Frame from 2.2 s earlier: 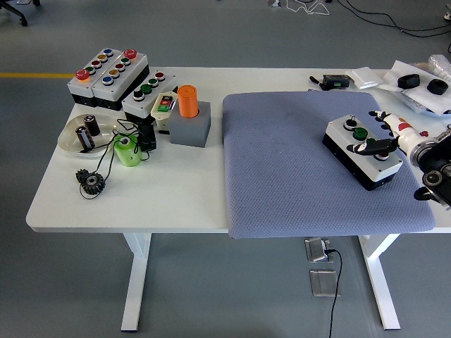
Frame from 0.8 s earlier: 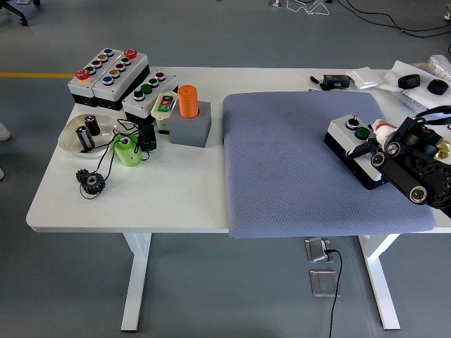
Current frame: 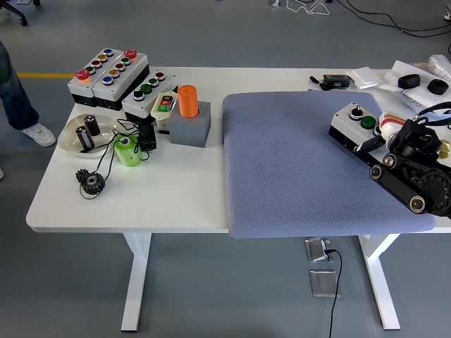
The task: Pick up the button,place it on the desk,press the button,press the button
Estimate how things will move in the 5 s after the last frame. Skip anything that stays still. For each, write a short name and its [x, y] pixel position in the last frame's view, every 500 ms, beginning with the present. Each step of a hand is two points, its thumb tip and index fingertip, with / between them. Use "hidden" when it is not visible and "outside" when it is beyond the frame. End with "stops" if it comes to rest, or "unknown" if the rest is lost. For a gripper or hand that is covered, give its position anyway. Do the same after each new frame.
white and black four-button control box: [370, 139] [329, 143] [299, 161] [303, 165] [305, 168] [307, 173] stops
white and black robot hand: [354, 153]/[377, 118] [321, 160]/[328, 119] [296, 181]/[287, 138] [299, 184]/[289, 142] [302, 186]/[291, 145] [305, 190]/[292, 148] [310, 180]/[295, 131] [326, 149]/[323, 98] [326, 161]/[329, 144] [328, 164]/[328, 152] [328, 167]/[327, 155]

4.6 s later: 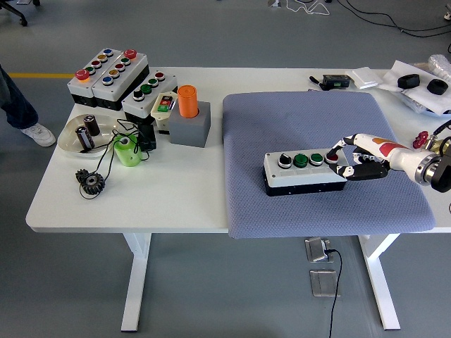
white and black robot hand: [330, 165]/[328, 155] [328, 167]/[327, 155] [327, 167]/[327, 155] [324, 161]/[324, 150] [316, 158]/[315, 148] [312, 165]/[312, 155] [313, 170]/[313, 158] [315, 152]/[315, 140] [326, 115]/[329, 95] [386, 79]/[379, 54] [436, 71]/[422, 46]

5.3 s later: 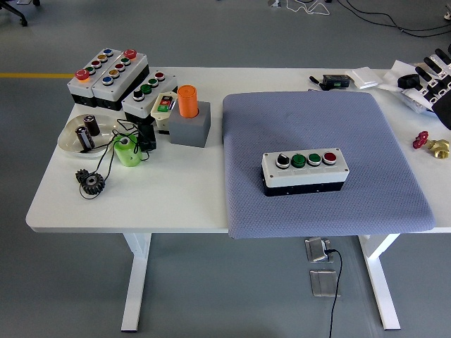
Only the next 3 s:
white and black robot hand: [450, 76]/[437, 51] [450, 79]/[441, 58] [445, 75]/[427, 65] [433, 75]/[412, 64] stops

